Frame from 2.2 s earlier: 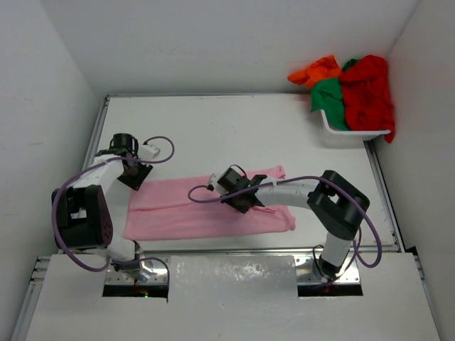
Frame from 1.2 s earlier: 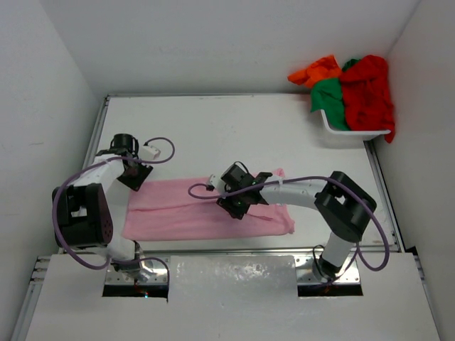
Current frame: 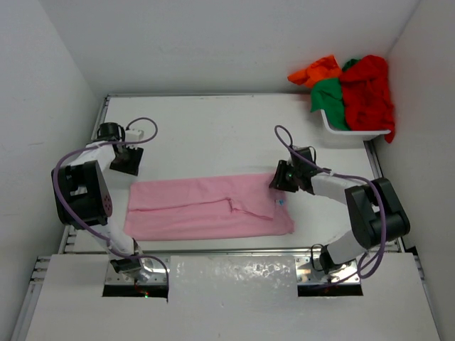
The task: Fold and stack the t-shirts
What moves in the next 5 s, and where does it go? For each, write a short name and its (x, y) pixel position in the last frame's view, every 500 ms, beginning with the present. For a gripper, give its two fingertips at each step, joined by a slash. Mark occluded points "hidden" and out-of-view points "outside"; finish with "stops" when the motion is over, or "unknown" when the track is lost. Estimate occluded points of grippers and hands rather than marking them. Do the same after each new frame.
pink t-shirt: (210, 207) (210, 207) (210, 208) (210, 208) (210, 208) (209, 205) (210, 189) (217, 169) stops
robot's left gripper: (127, 171)/(138, 174) (137, 182)/(138, 182) (134, 182)/(136, 182) (134, 183)/(135, 183) (133, 181)/(135, 181) (127, 178)/(137, 180) (122, 160)/(134, 163) (147, 171)/(157, 175) (151, 174)/(161, 178) (146, 169)/(157, 174) (172, 159)/(177, 162)
robot's right gripper: (271, 185)/(278, 187) (277, 190)/(277, 190) (277, 193)/(281, 194) (284, 198)/(298, 200) (283, 226)/(293, 228) (286, 224)/(287, 225) (280, 165)/(280, 165) (262, 112)/(273, 114) (279, 106)/(294, 109) (241, 162)/(255, 165) (228, 215)/(236, 217)

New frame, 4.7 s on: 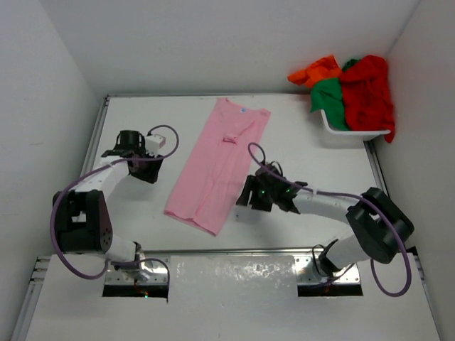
pink t-shirt: (218, 167) (218, 167) (218, 167) (218, 167) (218, 167) (222, 168) (232, 172) (238, 178) (238, 176) (238, 170) (238, 161)
robot's left gripper: (146, 174)/(157, 179) (204, 153)/(208, 158) (223, 171)/(228, 175) (224, 175)/(225, 176) (220, 173)/(225, 177) (218, 162)/(227, 169) (210, 172)/(211, 184) (213, 222)/(204, 232) (213, 234)/(206, 240) (215, 235)/(214, 236) (219, 189)/(219, 190)
robot's right gripper: (238, 201)/(251, 205) (226, 219)/(234, 222) (224, 223)/(231, 226) (219, 223)/(226, 226) (217, 224)/(220, 226) (228, 224)/(228, 224) (262, 229)/(262, 229) (265, 238)/(271, 239) (265, 238)/(272, 240) (267, 238)/(268, 238) (264, 195)/(264, 195)

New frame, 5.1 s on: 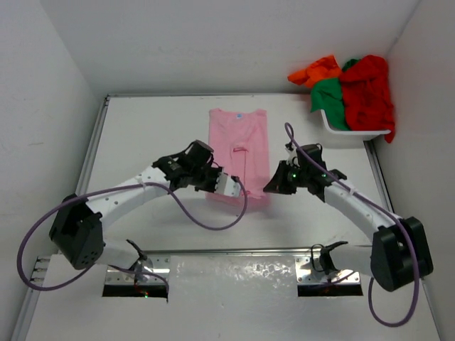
pink t-shirt: (238, 158) (238, 154) (238, 151) (239, 149) (238, 148) (238, 148) (238, 148) (238, 150) (237, 162) (231, 185) (225, 190)
robot's left gripper: (218, 182)/(218, 184) (215, 154)/(215, 156) (214, 150)/(214, 152) (211, 139)/(214, 146) (193, 112)/(200, 121) (207, 173)/(205, 187) (210, 173)/(207, 186) (207, 177)/(207, 178) (203, 190)/(203, 191) (193, 212)/(192, 214) (191, 182)/(191, 184)
robot's right gripper: (265, 189)/(265, 189) (267, 156)/(267, 156) (267, 149)/(267, 149) (271, 144)/(274, 145) (276, 136)/(283, 138) (266, 183)/(278, 186) (260, 182)/(268, 186) (261, 185)/(261, 185) (264, 197)/(264, 197) (263, 224)/(263, 224) (261, 186)/(261, 186)

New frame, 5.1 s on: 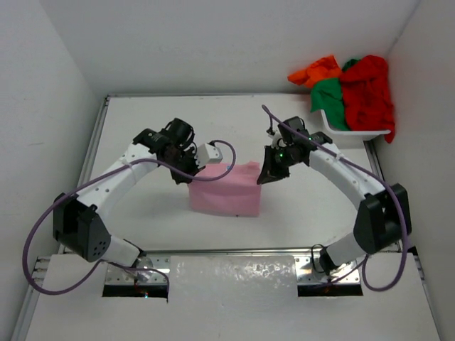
pink t-shirt: (225, 189) (225, 182) (227, 173) (225, 169) (225, 169) (227, 168) stops
robot's left gripper: (191, 181)/(191, 182) (193, 162)/(194, 163) (200, 148)/(201, 149) (191, 138)/(201, 146) (192, 123)/(198, 126) (201, 147)/(205, 149) (192, 139)/(200, 142) (182, 152)/(192, 156) (189, 179)/(199, 181) (194, 180)/(199, 180) (196, 183)/(197, 183)
robot's right gripper: (260, 182)/(260, 182) (259, 164)/(259, 164) (262, 159)/(262, 159) (269, 148)/(274, 150) (251, 144)/(252, 144) (257, 155)/(258, 155) (260, 145)/(261, 145) (245, 124)/(254, 123) (202, 138)/(210, 137) (201, 139)/(206, 139) (204, 144)/(204, 144)

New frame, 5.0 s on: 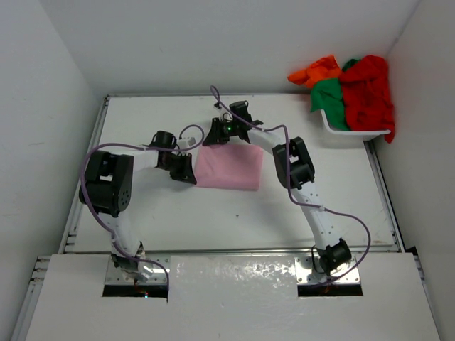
robot's left gripper: (196, 183)/(197, 183) (193, 183)/(196, 184) (188, 161)/(198, 164) (187, 170)/(196, 171) (186, 181)/(195, 183) (193, 186)/(194, 186) (193, 185)/(194, 185) (190, 177)/(196, 179) (191, 166)/(198, 167) (199, 172)/(205, 173) (198, 174)/(203, 176)
robot's right gripper: (203, 144)/(204, 144) (203, 139)/(206, 139) (217, 115)/(225, 116) (251, 125)/(261, 125) (254, 148)/(262, 149) (255, 148)/(256, 149) (259, 146)/(260, 146) (258, 143)/(266, 145) (245, 142)/(245, 142) (245, 179)/(245, 179) (251, 187)/(251, 187)

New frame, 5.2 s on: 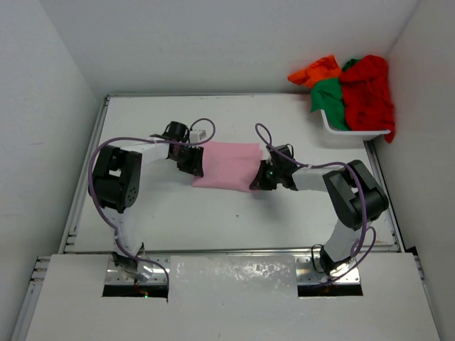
pink t-shirt: (227, 166) (228, 167) (229, 167) (229, 167) (185, 155) (144, 137) (134, 130) (134, 129) (134, 127) (135, 124) (136, 121)
robot's left gripper: (198, 174)/(203, 176) (191, 160)/(199, 161) (194, 166)/(204, 167) (201, 167)/(202, 168) (156, 147)/(158, 147) (117, 138)/(119, 138) (108, 130)/(109, 129) (91, 127)/(103, 122) (119, 109)/(132, 109) (128, 136)/(141, 136) (127, 126)/(140, 126)
robot's right gripper: (252, 186)/(252, 186) (253, 180)/(254, 180) (254, 168)/(255, 168) (267, 167)/(268, 167) (276, 168)/(276, 168) (281, 167)/(282, 167) (289, 166)/(289, 167) (289, 166)/(289, 166) (290, 171)/(290, 171) stops

